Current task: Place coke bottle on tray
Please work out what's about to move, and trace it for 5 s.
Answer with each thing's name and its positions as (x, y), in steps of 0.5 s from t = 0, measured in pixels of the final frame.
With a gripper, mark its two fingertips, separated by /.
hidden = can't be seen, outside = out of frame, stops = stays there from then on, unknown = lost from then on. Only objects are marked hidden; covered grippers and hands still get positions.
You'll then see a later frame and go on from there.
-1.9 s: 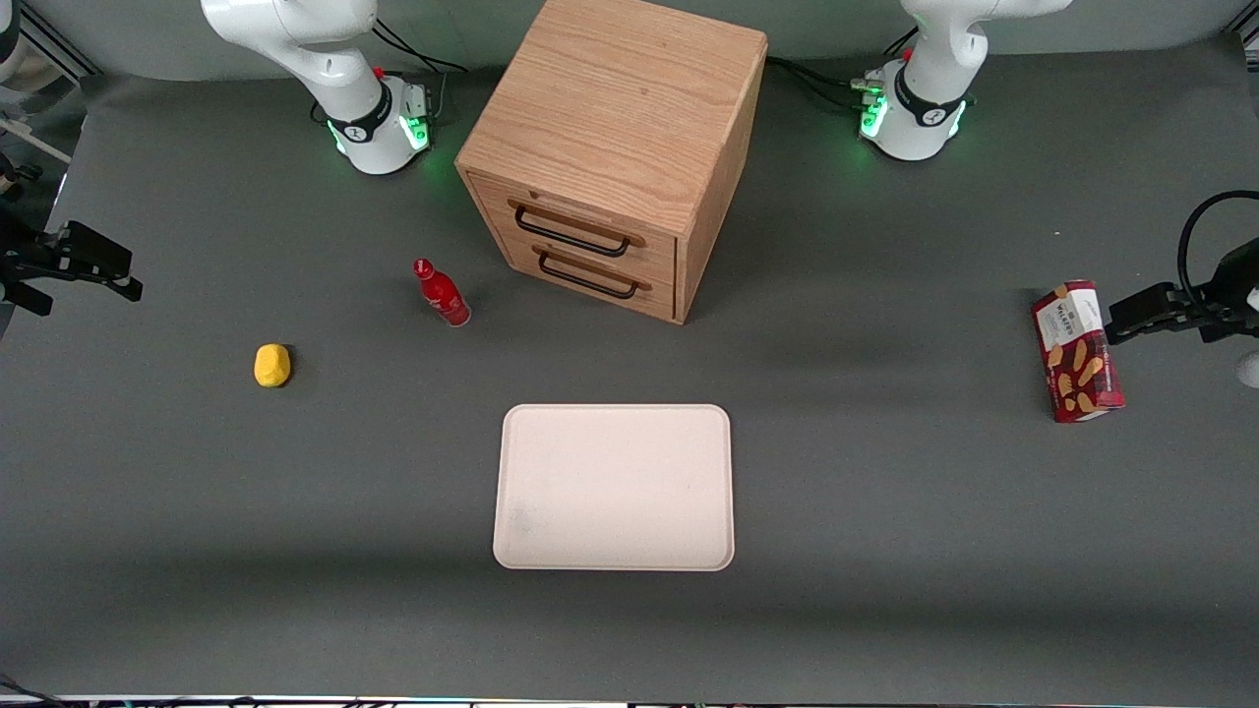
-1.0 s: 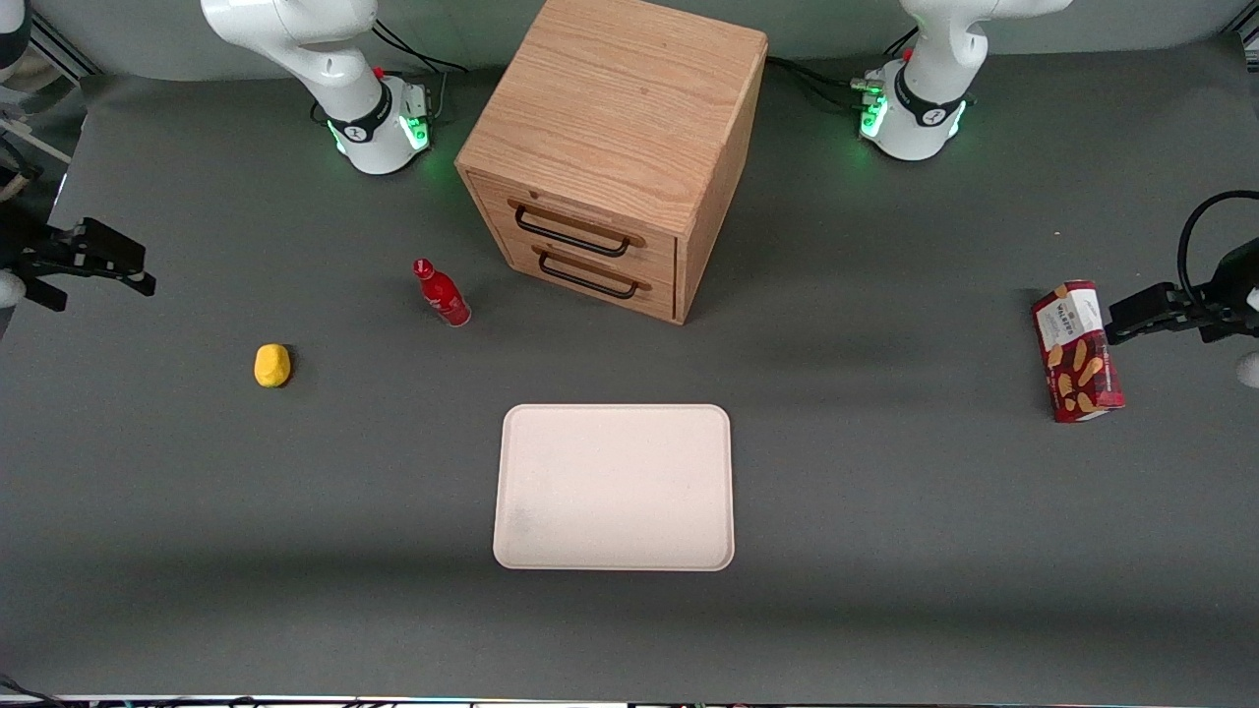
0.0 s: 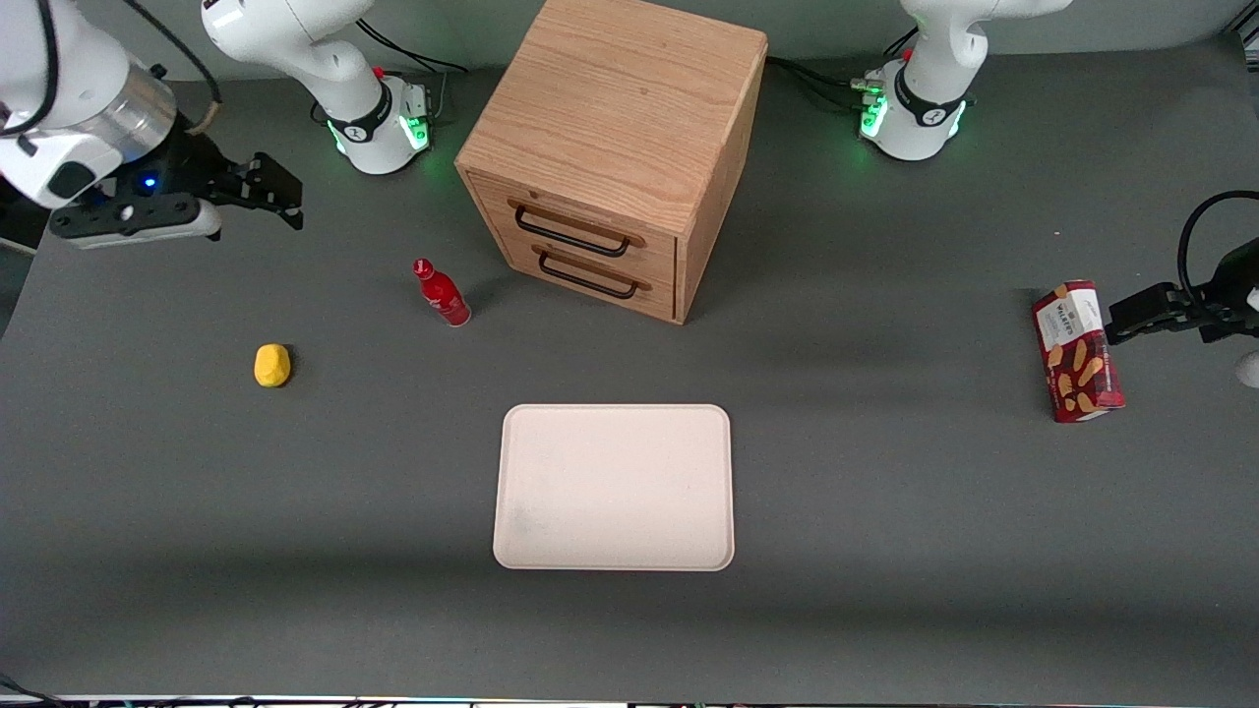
left gripper: (299, 220)/(299, 195) (342, 174)/(344, 148) (375, 149)/(379, 123) (381, 151)/(386, 126) (399, 189)/(405, 167) (424, 226)/(432, 205) (439, 252)/(448, 232) (429, 264)/(439, 244) (430, 266)/(441, 246) stops

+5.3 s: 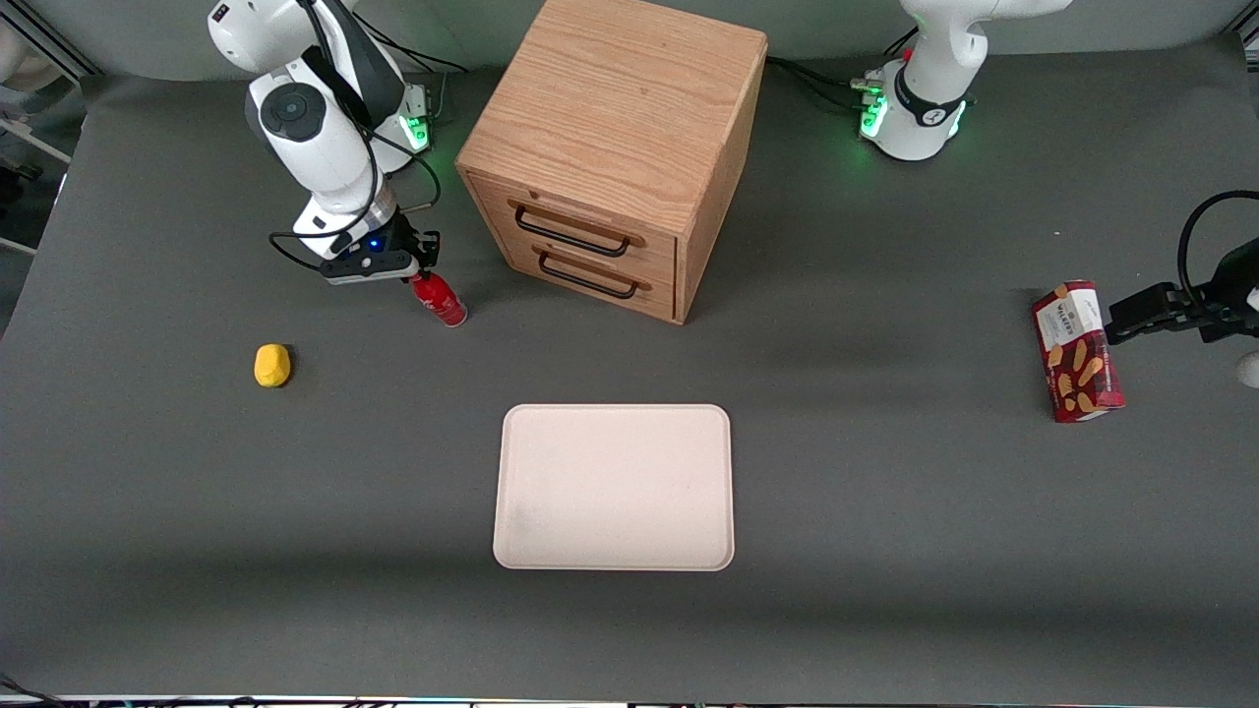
red coke bottle: (437, 295) (429, 294) (403, 285) (365, 246) (359, 222) (398, 259) (441, 341) (466, 404) (488, 440) (509, 472) (519, 485)
left gripper: (421, 271)/(433, 258) (415, 270)/(427, 256) (388, 264)/(399, 249) (344, 221)/(356, 205) (328, 191)/(341, 176) (368, 232)/(380, 215) (417, 326)/(431, 309) (449, 396)/(463, 380) (476, 434)/(488, 418) (503, 468)/(512, 451) (517, 483)/(524, 466)

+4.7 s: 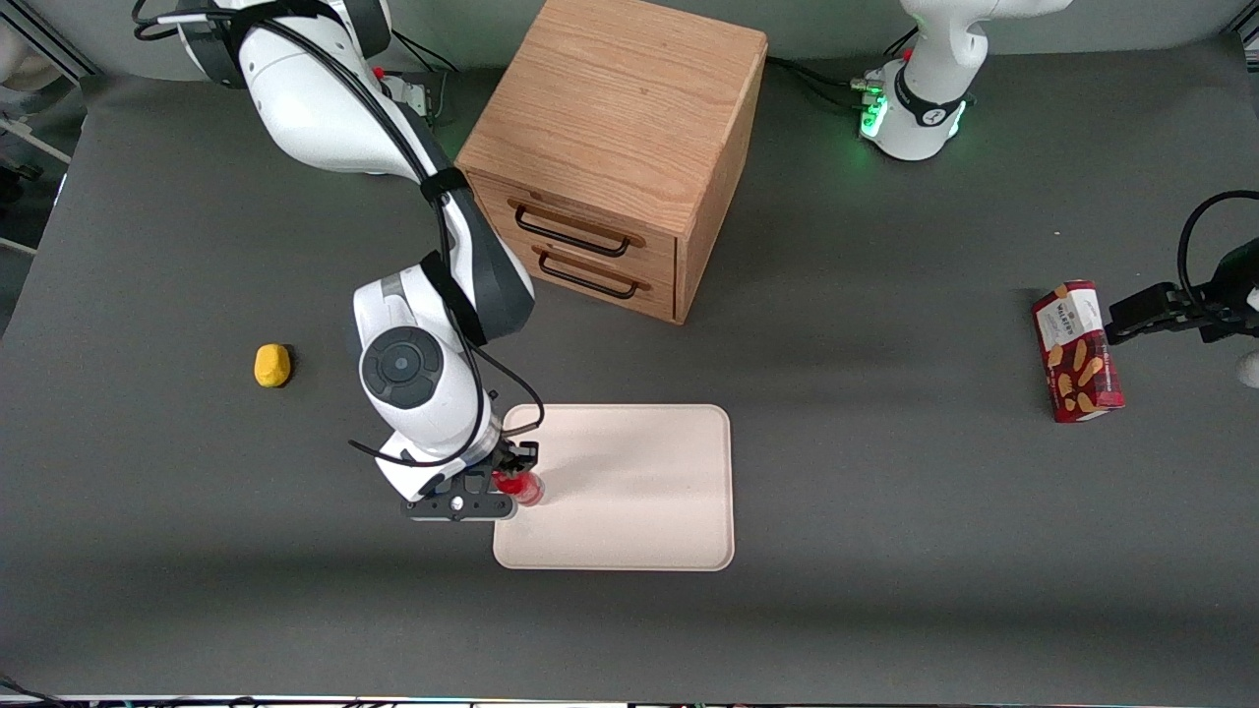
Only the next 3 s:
left gripper: (515, 484)/(523, 466) (518, 483)/(527, 466) (524, 485)/(543, 458) (462, 399)/(473, 375) (377, 327)/(381, 304) (254, 296)/(247, 269) (185, 301)/(175, 274)

